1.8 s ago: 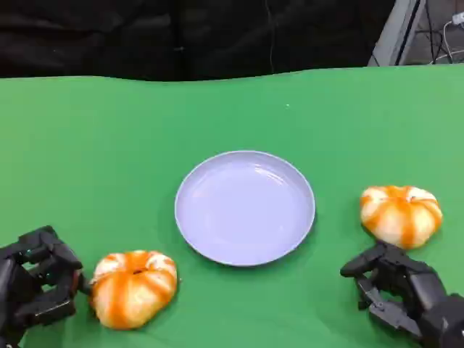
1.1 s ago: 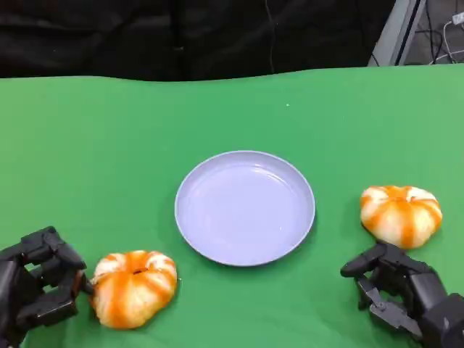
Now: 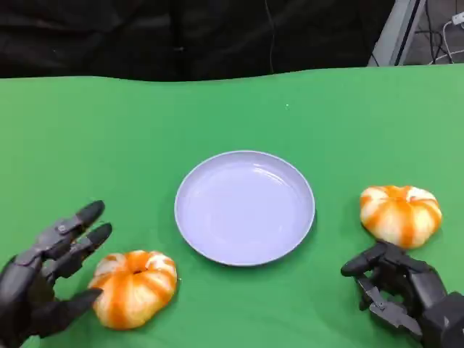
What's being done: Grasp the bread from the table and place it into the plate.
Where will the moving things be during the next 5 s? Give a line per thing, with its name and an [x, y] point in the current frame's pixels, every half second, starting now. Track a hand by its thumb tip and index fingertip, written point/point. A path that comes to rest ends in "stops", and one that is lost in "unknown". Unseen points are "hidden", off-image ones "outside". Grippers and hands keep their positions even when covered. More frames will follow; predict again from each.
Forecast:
orange-striped bread roll: [133, 289] [133, 289] [132, 289] [131, 289] [129, 290] [128, 287] [130, 277] [131, 266] [137, 247] [151, 224] [174, 212]
left robot hand: [102, 291]/[103, 204] [136, 324]/[142, 229] [145, 334]/[158, 252] [137, 331]/[158, 253] [131, 328]/[158, 255] [130, 320]/[157, 258] [137, 306]/[155, 254] [142, 295]/[156, 241] [148, 274]/[162, 223] [161, 251]/[176, 202] [183, 238]/[199, 190]

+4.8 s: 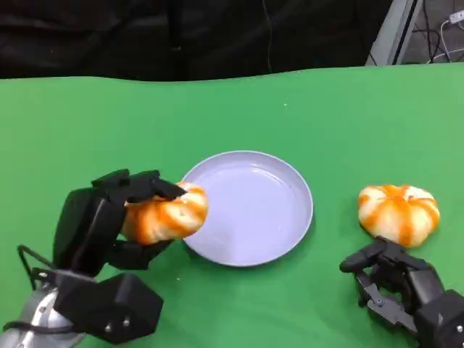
orange-striped bread roll: [163, 214] [191, 210] [219, 206] [246, 202] [241, 215] [239, 220] stops
left robot hand: [174, 239]/[187, 191] [197, 237]/[216, 188] [220, 235]/[246, 185] [243, 233]/[275, 182] [239, 243]/[266, 192] [248, 228]/[262, 171] [242, 202]/[260, 153] [234, 180]/[251, 137] [220, 157]/[209, 124] [196, 180]/[175, 146] [168, 210]/[143, 176]

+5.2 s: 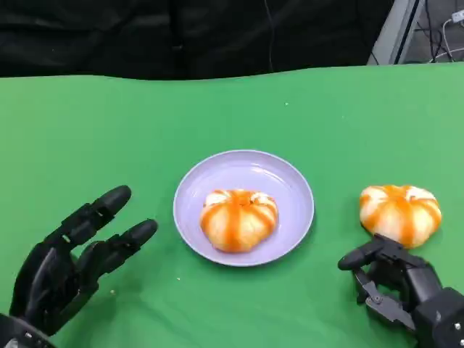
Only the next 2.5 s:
left robot hand: [156, 223]/[130, 190] [151, 227]/[123, 193] [146, 231]/[117, 197] [146, 245]/[121, 210] [120, 249]/[123, 266] [110, 244]/[122, 279]

